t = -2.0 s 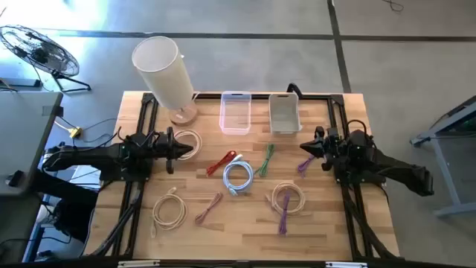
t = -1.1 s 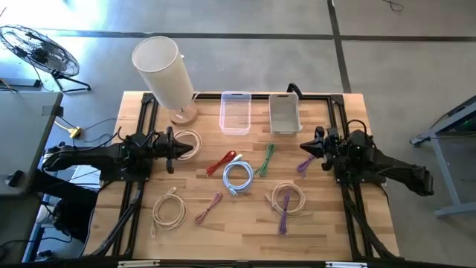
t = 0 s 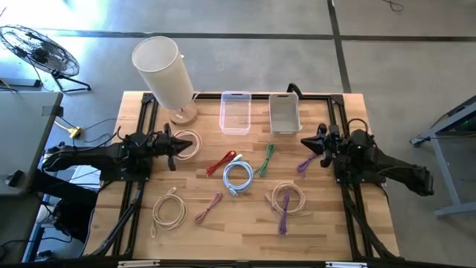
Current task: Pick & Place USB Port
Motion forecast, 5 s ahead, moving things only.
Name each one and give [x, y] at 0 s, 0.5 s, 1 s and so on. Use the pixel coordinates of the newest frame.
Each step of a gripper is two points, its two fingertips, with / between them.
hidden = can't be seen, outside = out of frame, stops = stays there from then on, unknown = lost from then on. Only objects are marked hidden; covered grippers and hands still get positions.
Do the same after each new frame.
robot's left gripper: [193, 143]/[193, 143] [182, 124]/[182, 124] [189, 127]/[189, 127] [195, 131]/[195, 131] [195, 132]/[195, 132] [197, 140]/[197, 140] [198, 139]/[198, 139] [197, 137]/[197, 137] stops
robot's right gripper: [301, 141]/[301, 140] [315, 128]/[315, 128] [300, 121]/[300, 119] [292, 122]/[294, 113] [299, 150]/[296, 140] [308, 160]/[304, 151] [314, 161]/[310, 153] [314, 165]/[309, 158] [312, 166]/[307, 159] [307, 169]/[303, 162] [306, 165]/[305, 164]

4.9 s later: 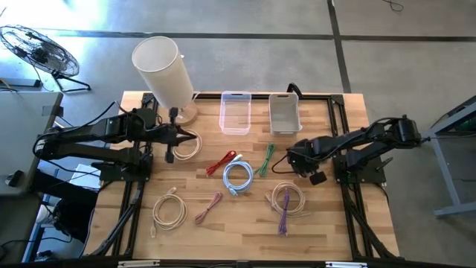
purple bundled cable: hidden hidden [300, 151] [279, 135] [280, 118] [287, 116] [284, 119] stops
robot's left gripper: [197, 136]/[197, 136] [197, 134]/[197, 134] [197, 130]/[197, 130] [196, 129]/[196, 129] [198, 126]/[198, 126] [198, 125]/[198, 125] [197, 124]/[197, 124] [197, 125]/[197, 125] [183, 131]/[183, 131] [181, 138]/[181, 143] [184, 143]/[183, 152]
robot's right gripper: [306, 165]/[306, 165] [302, 156]/[301, 156] [291, 152]/[291, 152] [270, 128]/[270, 128] [275, 104]/[275, 104] [284, 107]/[285, 106] [280, 107]/[286, 104] [262, 105]/[267, 101] [247, 127]/[246, 121] [256, 135]/[253, 127] [268, 133]/[267, 123]

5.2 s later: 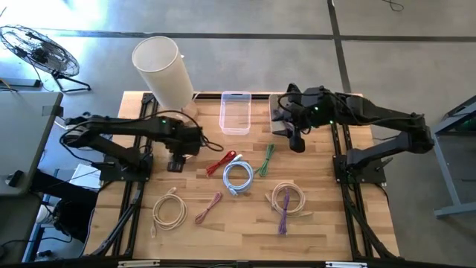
white coiled cable: [185, 144] [185, 144] [185, 144] [185, 144] [185, 144] [185, 144] [191, 141] [206, 134] [226, 110] [237, 99] [240, 104]
robot's left gripper: [186, 151]/[184, 160] [189, 150]/[188, 159] [192, 150]/[191, 158] [189, 149]/[190, 158] [189, 152]/[190, 160] [186, 155]/[187, 161] [189, 160]/[189, 161] [208, 153]/[208, 154] [235, 123]/[235, 124] [237, 115]/[237, 116] [241, 121]/[241, 121]
robot's right gripper: [273, 133]/[273, 121] [280, 139]/[280, 128] [281, 143]/[281, 132] stops

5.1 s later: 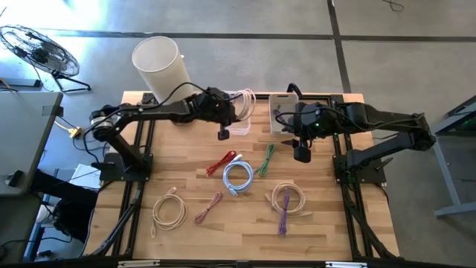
white coiled cable: [241, 105] [239, 106] [241, 111] [241, 112] [239, 110] [238, 110] [239, 113] stops
robot's left gripper: [240, 120]/[240, 120] [237, 120]/[237, 121] [237, 119]/[237, 121] [236, 117]/[236, 119] [235, 112]/[236, 114] [233, 110]/[233, 110] [232, 110]/[234, 113] [249, 110]/[250, 114] [251, 145]/[251, 145] [222, 154]/[222, 154] [208, 172]/[208, 172]
robot's right gripper: [282, 142]/[283, 131] [282, 142]/[283, 132] [282, 142]/[283, 131] [282, 142]/[283, 132] [282, 142]/[283, 132] [282, 142]/[283, 132] [283, 142]/[283, 132] [283, 144]/[284, 133] [284, 148]/[284, 138] [286, 156]/[285, 146] [296, 178]/[293, 170]

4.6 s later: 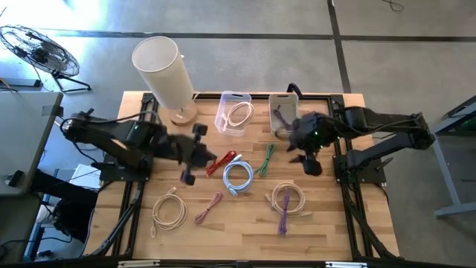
robot's left gripper: [217, 157]/[217, 157] [206, 174]/[206, 174] [200, 185]/[200, 185] [198, 190]/[198, 190] [198, 190]/[198, 190] [199, 192]/[199, 192] [201, 195]/[201, 195] [202, 195]/[202, 195] [203, 194]/[203, 194] [203, 176]/[203, 176] [192, 156]/[192, 156]
robot's right gripper: [289, 162]/[287, 153] [293, 183]/[291, 175] [291, 213]/[286, 206] [294, 217]/[287, 209] [288, 209]/[279, 204] [291, 223]/[282, 219] [284, 227]/[276, 222] [281, 225]/[279, 223] [279, 213]/[278, 213] [272, 170]/[272, 169] [281, 107]/[281, 106]

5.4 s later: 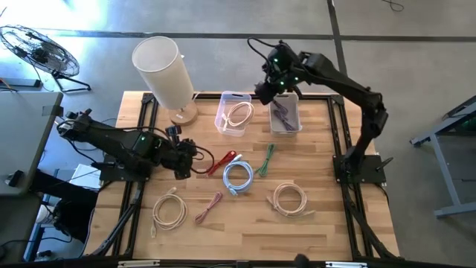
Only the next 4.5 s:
purple bundled cable: [279, 105] [276, 102] [280, 113] [283, 119] stops
robot's left gripper: [192, 149]/[192, 149] [180, 145]/[180, 145] [173, 148]/[173, 148] [176, 151]/[176, 151] [179, 152]/[179, 152] [180, 154]/[180, 154] [196, 164]/[196, 164] [203, 196]/[203, 196] [188, 221]/[188, 221] [180, 217]/[180, 217]
robot's right gripper: [262, 93]/[263, 93] [266, 86]/[266, 86] [274, 97]/[274, 97] [278, 105]/[279, 105] [278, 106]/[280, 106] [271, 108]/[276, 108] [255, 109]/[252, 106] [301, 160]/[290, 151] [304, 187]/[294, 176] [302, 193]/[293, 182]

